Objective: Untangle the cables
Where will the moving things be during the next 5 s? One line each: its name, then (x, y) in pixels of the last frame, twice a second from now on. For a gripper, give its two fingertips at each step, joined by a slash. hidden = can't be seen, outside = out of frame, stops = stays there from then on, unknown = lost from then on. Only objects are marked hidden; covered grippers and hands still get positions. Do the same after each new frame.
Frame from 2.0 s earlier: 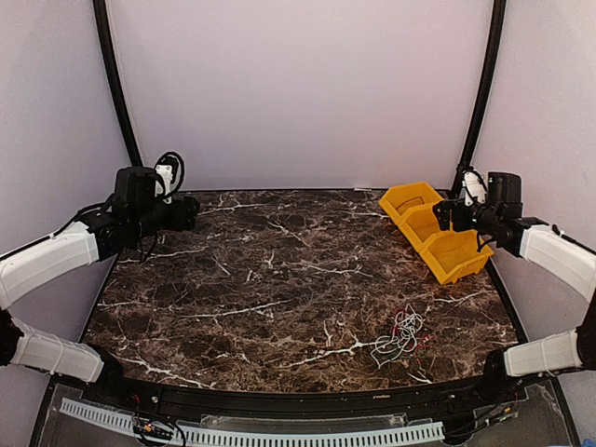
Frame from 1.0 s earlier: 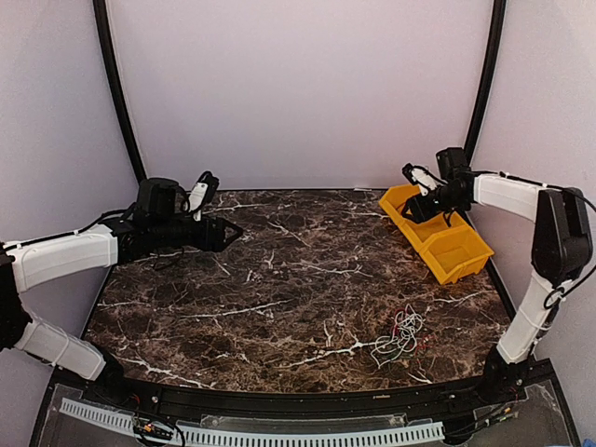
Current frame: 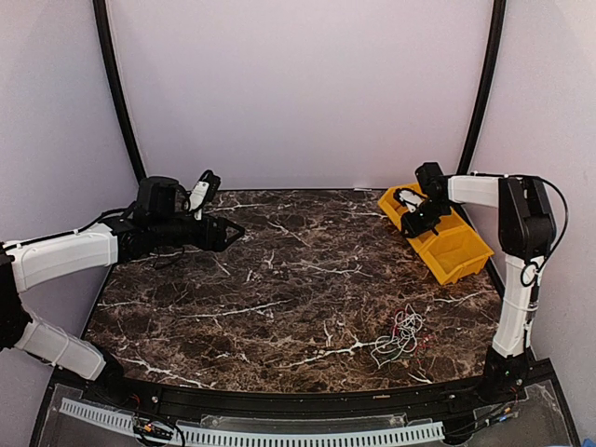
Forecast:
yellow three-compartment bin: (434, 233) (411, 235) (385, 238) stops
white cable: (399, 336) (399, 336) (399, 336) (399, 336) (399, 336) (399, 336) (399, 336) (399, 336) (399, 336) (396, 336) (371, 337)
red cable: (413, 336) (413, 336) (413, 336) (413, 336) (413, 336) (413, 336) (413, 336) (413, 336) (413, 336) (410, 337) (384, 341)
thin black cable: (400, 339) (400, 339) (400, 339) (400, 339) (400, 339) (400, 339) (400, 339) (400, 339) (400, 339) (397, 339) (370, 338)
thin black cable: (406, 341) (406, 341) (406, 341) (406, 341) (406, 341) (406, 341) (406, 341) (406, 341) (406, 341) (403, 341) (380, 343)
robot's left gripper: (225, 226)/(244, 232) (226, 226)/(245, 232) (226, 226)/(245, 233) (270, 252)/(284, 268) (312, 284)/(329, 296) (340, 287)/(352, 296) (358, 322)/(368, 332) (370, 333)/(380, 340) (373, 340)/(378, 343) (376, 340)/(376, 340) (344, 330)/(344, 330)
robot's right gripper: (403, 235)/(411, 231) (386, 240)/(389, 238) (366, 252)/(371, 244) (403, 267)/(409, 250) (392, 247)/(397, 236) (367, 226)/(374, 217) (410, 287)/(415, 272) (419, 285)/(426, 270) (418, 283)/(425, 268) (417, 283)/(425, 268) (393, 286)/(397, 271)

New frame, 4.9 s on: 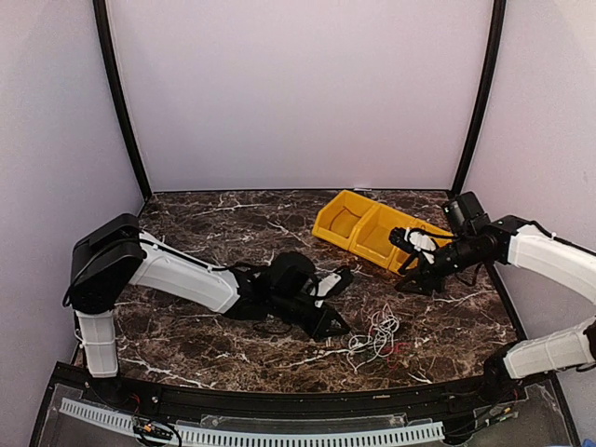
white cable: (374, 337) (342, 333) (341, 331) (340, 330) (339, 328) (347, 325) (359, 322) (372, 319) (379, 318) stops
red cable: (388, 342) (355, 335) (352, 336) (350, 337) (345, 338) (346, 335) (354, 332) (369, 337) (374, 337) stops
thin black cable: (374, 339) (338, 333) (321, 317) (303, 301) (281, 277) (260, 253) (197, 187) (205, 190) (222, 237) (232, 263) (234, 273)
thin black cable: (384, 344) (353, 336) (353, 335) (352, 333) (352, 331) (360, 329) (373, 326) (385, 325) (391, 326) stops
robot's left gripper: (347, 330)/(347, 331) (310, 328)/(311, 328) (306, 319)/(306, 319) (298, 308)/(299, 308) (220, 210)/(221, 210) (207, 193)/(207, 193) (157, 126)/(158, 126) (194, 155)/(194, 155) (217, 213)/(217, 213) (230, 245)/(231, 245) (214, 255)/(235, 258)
robot's right gripper: (396, 288)/(400, 272) (343, 306)/(344, 284) (325, 338)/(322, 311) (327, 337)/(326, 325) (329, 336)/(328, 323) (334, 331)/(333, 320) (356, 323)/(356, 312) (362, 324)/(362, 309) (363, 311)/(364, 284) (338, 278)/(338, 255) (305, 273)/(304, 254)

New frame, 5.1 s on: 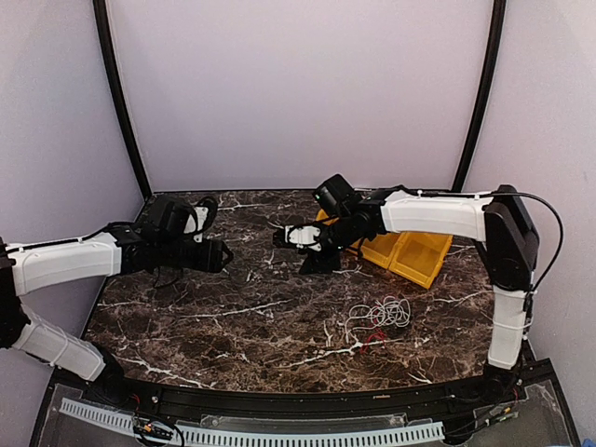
thin black cable: (234, 274) (235, 284) (237, 286) (265, 248) (330, 200) (387, 197) (424, 195) (428, 216) (434, 242) (427, 248) (423, 250)
robot's left gripper: (212, 253)/(232, 257) (204, 262)/(224, 265) (201, 264)/(221, 267) (203, 259)/(222, 263) (235, 225)/(253, 231) (236, 228)/(253, 236) (234, 231)/(251, 239) stops
robot's right gripper: (302, 273)/(301, 254) (269, 279)/(272, 261) (266, 287)/(267, 281) (266, 256)/(266, 255) (340, 175)/(340, 175) (421, 163)/(421, 163) (448, 172)/(448, 172) (457, 185)/(457, 185) (461, 202)/(461, 202) (449, 215)/(449, 215) (439, 228)/(439, 228)

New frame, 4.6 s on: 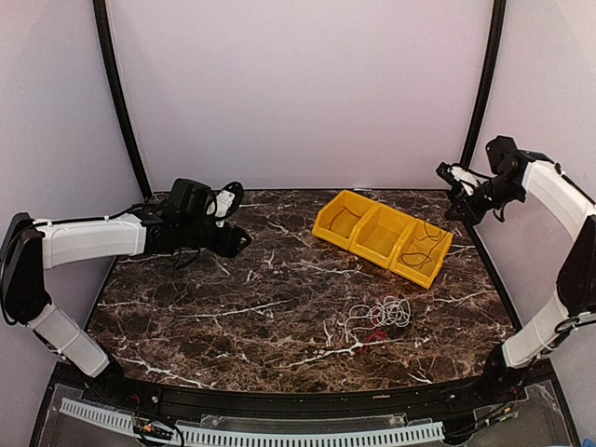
white cable: (380, 315) (380, 315) (380, 315) (380, 315) (380, 315) (377, 316) (374, 317) (371, 318) (348, 318) (323, 317) (322, 317)
red cable: (376, 336) (376, 336) (376, 336) (376, 336) (376, 336) (376, 336) (376, 337) (376, 337) (351, 336) (325, 334) (322, 335)
thin black cable: (393, 326) (393, 326) (393, 326) (393, 326) (393, 326) (392, 326) (390, 325) (388, 325) (366, 325) (342, 324) (338, 323)
robot's left gripper: (233, 233)/(250, 241) (233, 233)/(250, 241) (233, 234)/(250, 242) (238, 238)/(254, 245) (288, 280)/(298, 290) (329, 336)/(341, 347) (350, 326)/(359, 332) (333, 328)/(334, 328) (280, 323)/(283, 324) (277, 292)/(297, 304) (283, 291)/(302, 303)
robot's right gripper: (447, 216)/(447, 216) (437, 233)/(437, 233) (425, 251)/(425, 251) (426, 236)/(434, 231) (432, 249)/(441, 240) (402, 286)/(405, 275) (398, 301)/(399, 288) (393, 311)/(393, 298) (370, 324)/(367, 309) (348, 323)/(346, 308) (335, 328)/(334, 318)

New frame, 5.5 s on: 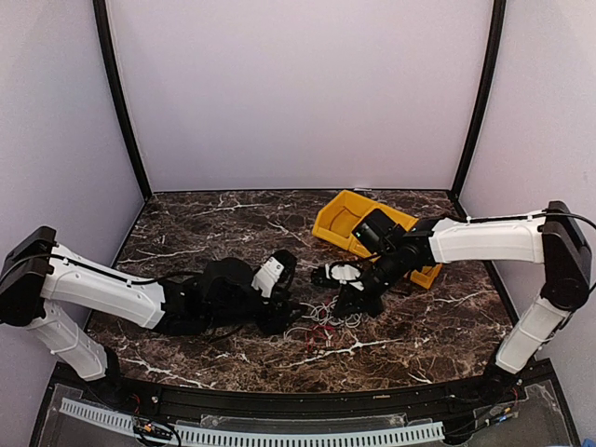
white cable: (327, 317) (336, 312) (344, 310) (346, 318) (334, 314) (337, 316) (337, 316) (336, 316) (335, 316) (328, 320) (321, 324)
red cable: (322, 332) (327, 322) (333, 315) (340, 320) (347, 315) (350, 318) (349, 318) (348, 318) (347, 318) (344, 318) (339, 319)
thin black cable: (336, 318) (334, 307) (335, 289) (346, 244) (349, 214) (341, 250) (337, 243) (336, 238) (334, 257) (320, 287) (309, 296)
robot's left gripper: (291, 295)/(306, 310) (308, 288)/(322, 304) (328, 291)/(337, 299) (335, 308)/(340, 312) (317, 316)/(325, 323) (303, 277)/(318, 290) (331, 268)/(347, 282) (342, 256)/(348, 261) (335, 259)/(335, 260) (296, 269)/(296, 269) (281, 275)/(281, 275)
robot's right gripper: (335, 315)/(335, 315) (325, 292)/(325, 292) (327, 262)/(327, 262) (346, 176)/(346, 175) (358, 165)/(358, 165) (340, 212)/(340, 212) (331, 197)/(331, 196) (334, 189)/(334, 188) (340, 196)/(336, 186) (331, 290)/(330, 274) (310, 309)/(312, 293)

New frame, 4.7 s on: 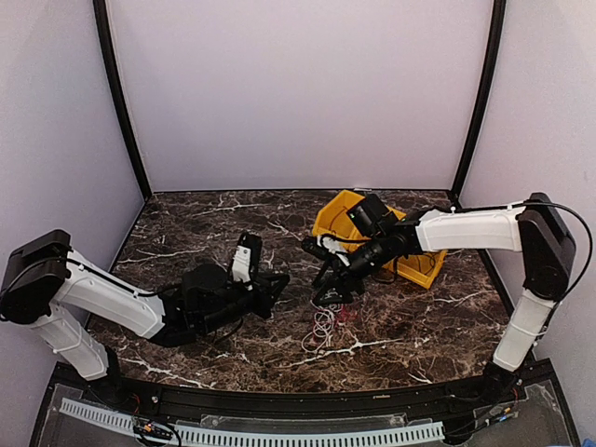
white cable: (323, 322) (320, 325) (319, 323) (319, 331) (308, 332) (301, 326) (303, 326) (305, 323) (313, 322) stops
red cable: (342, 318) (337, 319) (336, 319) (336, 329) (327, 337) (318, 336) (324, 338) stops
thin black cable: (312, 295) (306, 297) (305, 297) (292, 287) (259, 252) (242, 238) (230, 240) (109, 135) (153, 150) (221, 223) (243, 251)
robot's left gripper: (287, 277)/(287, 277) (278, 275)/(278, 275) (277, 275)/(277, 276) (269, 272)/(269, 272) (221, 184)/(222, 185) (205, 169)/(206, 170) (202, 203)/(202, 203) (70, 59)/(71, 59) (180, 150)/(180, 150) (224, 211)/(225, 211) (240, 227)/(240, 227)
robot's right gripper: (315, 303)/(315, 286) (308, 305)/(309, 292) (304, 295)/(306, 281) (308, 319)/(309, 317) (304, 321)/(304, 317) (297, 316)/(297, 307) (311, 331)/(312, 319) (309, 328)/(310, 315) (323, 315)/(324, 300) (329, 281)/(330, 265) (308, 250)/(309, 236)

